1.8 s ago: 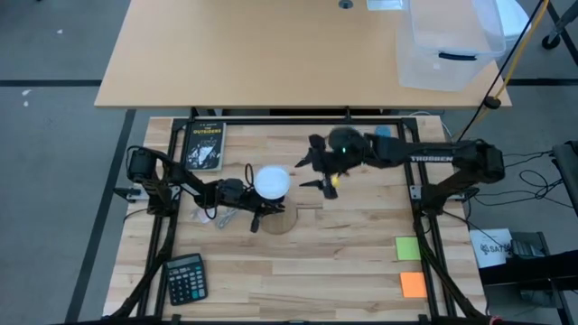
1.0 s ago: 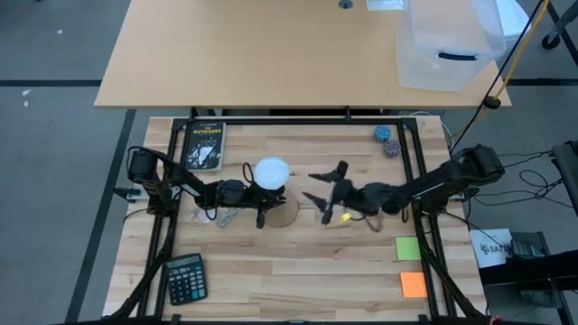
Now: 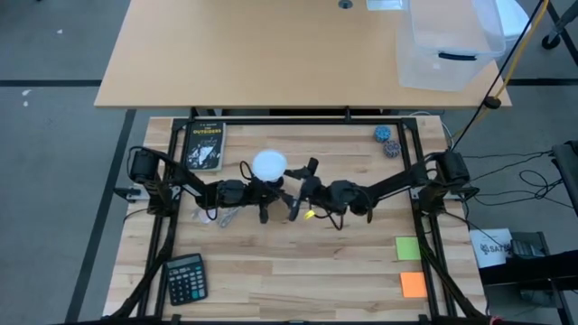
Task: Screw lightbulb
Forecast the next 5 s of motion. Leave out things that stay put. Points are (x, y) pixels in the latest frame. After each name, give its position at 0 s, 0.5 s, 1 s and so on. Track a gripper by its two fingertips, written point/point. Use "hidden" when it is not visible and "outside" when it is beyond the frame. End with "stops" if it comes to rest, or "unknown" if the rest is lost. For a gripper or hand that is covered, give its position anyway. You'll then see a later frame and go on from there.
white light bulb: (269, 166) (271, 167) (268, 170) (269, 174) (275, 179) (281, 184) (281, 185) (274, 187) (273, 180) (272, 172) (271, 170)
lamp socket with round wooden base: (275, 200) (276, 199) (275, 201) (275, 206) (275, 210) (276, 215) (276, 216) (276, 216) (277, 210) (277, 204) (276, 202)
robot's left gripper: (284, 191)/(284, 193) (284, 191)/(284, 192) (284, 195)/(284, 197) (284, 205)/(284, 207) (283, 215)/(283, 217) (283, 215)/(283, 217) (283, 214)/(283, 216) (283, 214)/(283, 216) (285, 207)/(284, 209) (284, 193)/(284, 195) (283, 188)/(283, 190)
robot's right gripper: (271, 186)/(278, 170) (263, 175)/(270, 160) (262, 176)/(266, 167) (264, 183)/(264, 173) (273, 195)/(269, 185) (277, 201)/(271, 191) (277, 201)/(270, 190) (283, 198)/(274, 181) (291, 187)/(289, 168) (281, 188)/(286, 171) (266, 180)/(273, 165)

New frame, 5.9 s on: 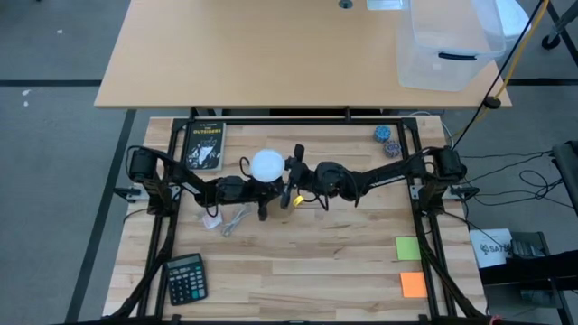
white light bulb: (267, 166) (272, 177) (276, 188) (275, 191) (274, 187) (274, 177) (272, 162) (271, 161) (269, 160) stops
lamp socket with round wooden base: (274, 199) (274, 209) (274, 220) (275, 222) (275, 219) (276, 210) (275, 197) (275, 195) stops
robot's left gripper: (284, 194)/(284, 196) (284, 210)/(284, 211) (280, 223)/(280, 225) (280, 222)/(280, 224) (281, 218)/(281, 220) (284, 204)/(284, 206) (281, 188)/(282, 190) stops
robot's right gripper: (261, 175)/(265, 164) (263, 194)/(261, 183) (272, 205)/(267, 195) (272, 206)/(265, 195) (271, 204)/(263, 186) (280, 193)/(276, 174) (288, 181)/(291, 162) (301, 176)/(307, 161) (277, 178)/(284, 161) (262, 164)/(270, 148) (260, 166)/(264, 156)

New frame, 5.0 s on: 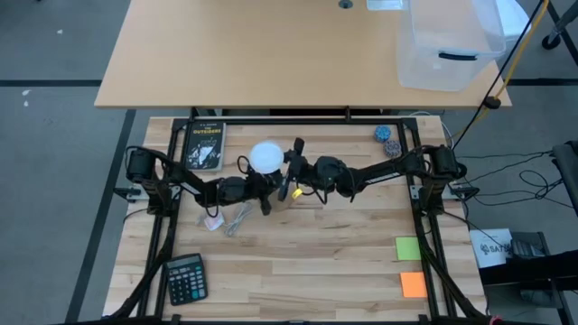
white light bulb: (266, 158) (271, 173) (275, 184) (274, 185) (273, 180) (273, 173) (272, 166) (270, 160) (269, 158) (267, 162) (262, 176)
lamp socket with round wooden base: (273, 192) (275, 206) (276, 216) (276, 218) (276, 215) (276, 207) (276, 200) (275, 194) (275, 192) (274, 195) (272, 206)
robot's left gripper: (281, 186)/(281, 188) (284, 206)/(284, 207) (281, 220)/(280, 222) (280, 221)/(280, 223) (281, 219)/(280, 221) (284, 205)/(284, 207) (283, 192)/(283, 194) (281, 186)/(282, 188) (280, 184)/(281, 186) (281, 187)/(282, 189) (284, 205)/(284, 207)
robot's right gripper: (260, 166)/(264, 156) (260, 183)/(259, 171) (267, 196)/(262, 187) (266, 200)/(259, 187) (279, 199)/(272, 181) (282, 199)/(281, 180) (286, 184)/(292, 166) (273, 180)/(280, 163) (262, 170)/(268, 157) (263, 169)/(266, 160) (261, 186)/(261, 176)

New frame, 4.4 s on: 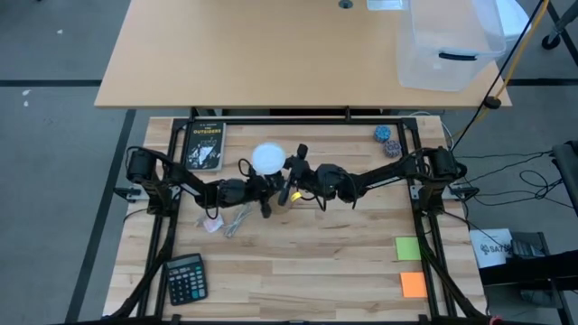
white light bulb: (268, 159) (263, 173) (269, 184) (271, 189) (271, 190) (271, 190) (272, 182) (272, 176) (271, 173) (271, 169) (270, 167)
lamp socket with round wooden base: (275, 193) (272, 204) (274, 214) (275, 220) (275, 220) (275, 220) (276, 214) (277, 209) (277, 206) stops
robot's left gripper: (281, 186)/(281, 187) (284, 202)/(284, 203) (282, 218)/(281, 220) (280, 224)/(279, 226) (281, 222)/(280, 223) (282, 218)/(281, 220) (284, 210)/(284, 211) (285, 203)/(285, 205) (284, 197)/(285, 199) stops
robot's right gripper: (263, 168)/(267, 159) (260, 182)/(261, 173) (267, 195)/(264, 186) (268, 200)/(264, 191) (269, 203)/(262, 188) (282, 198)/(276, 180) (293, 199)/(292, 182) (305, 189)/(308, 177) (292, 192)/(295, 177) (285, 187)/(288, 170) (279, 185)/(283, 168)

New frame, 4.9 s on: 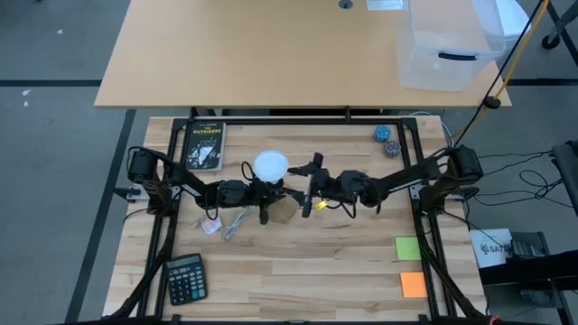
white light bulb: (270, 167) (270, 167) (269, 169) (271, 178) (273, 183) (279, 180) (286, 177) (303, 181) (315, 187) (320, 194) (319, 199)
robot's left gripper: (284, 193)/(284, 194) (284, 193)/(284, 194) (284, 195)/(284, 196) (284, 208)/(284, 210) (283, 214)/(283, 216) (283, 213)/(283, 215) (284, 211)/(283, 212) (284, 206)/(284, 211) (280, 203)/(279, 208) (264, 195)/(265, 201) (243, 185)/(244, 191)
robot's right gripper: (280, 186)/(285, 169) (265, 183)/(271, 166) (263, 179)/(266, 170) (266, 189)/(264, 180) (270, 196)/(266, 187) (270, 198)/(265, 188) (285, 186)/(282, 176) (308, 188)/(307, 179) (318, 195)/(318, 187) (322, 202)/(324, 195) (320, 209)/(321, 202)

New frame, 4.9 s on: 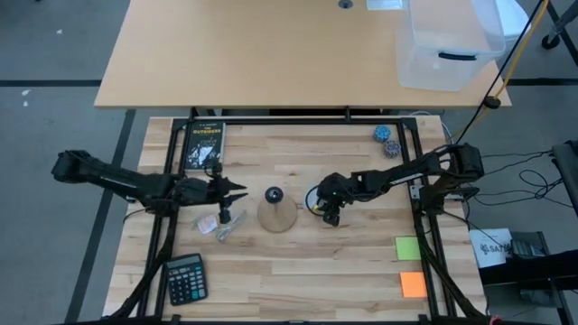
robot's left gripper: (248, 188)/(249, 193) (234, 185)/(235, 191) (230, 190)/(230, 195) (229, 196)/(229, 202) (229, 196)/(229, 202) (229, 197)/(229, 202) (229, 197)/(229, 202) (229, 196)/(229, 202) (229, 195)/(229, 201) stops
robot's right gripper: (320, 209)/(321, 202) (319, 209)/(321, 202) (319, 209)/(321, 202) (319, 209)/(321, 202) (317, 214)/(319, 202) (313, 207)/(314, 192) (329, 185)/(329, 184) (351, 193)/(351, 193) (356, 194)/(356, 194) (362, 192)/(362, 192) (363, 192)/(363, 192)

